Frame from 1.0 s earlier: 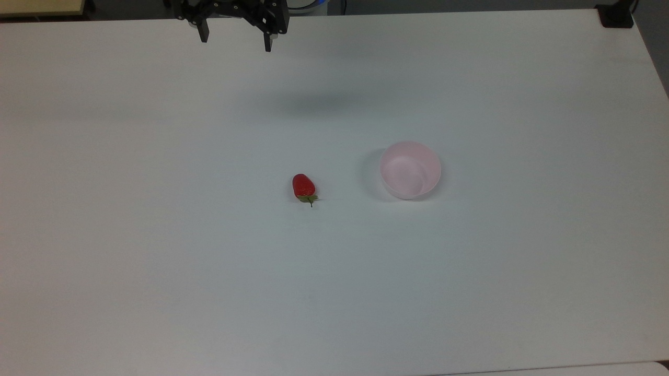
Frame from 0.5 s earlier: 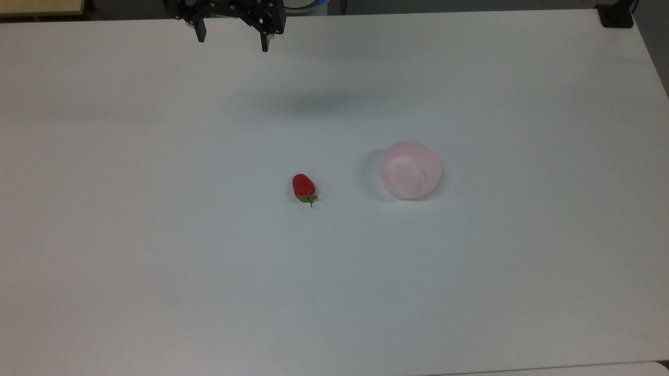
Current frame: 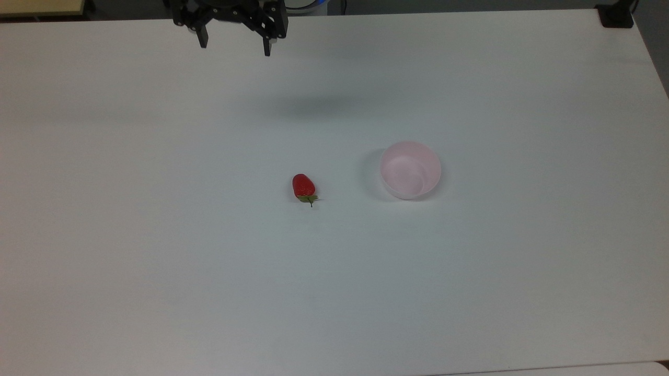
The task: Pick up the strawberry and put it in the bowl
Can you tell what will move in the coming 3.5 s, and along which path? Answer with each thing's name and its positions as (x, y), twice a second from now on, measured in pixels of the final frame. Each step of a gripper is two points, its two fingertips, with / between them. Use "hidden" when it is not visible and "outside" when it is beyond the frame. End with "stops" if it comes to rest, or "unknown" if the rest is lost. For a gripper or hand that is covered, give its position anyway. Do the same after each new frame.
red strawberry: (304, 188) (304, 188) (304, 188) (304, 188) (309, 188) (342, 182) (415, 164) (403, 168)
black robot gripper: (204, 47)/(268, 55) (245, 113)/(306, 115) (277, 167)/(326, 165) (291, 193)/(325, 190) (297, 195)/(320, 193) (329, 187)/(352, 186) (400, 165)/(426, 164) (376, 153)/(421, 155)

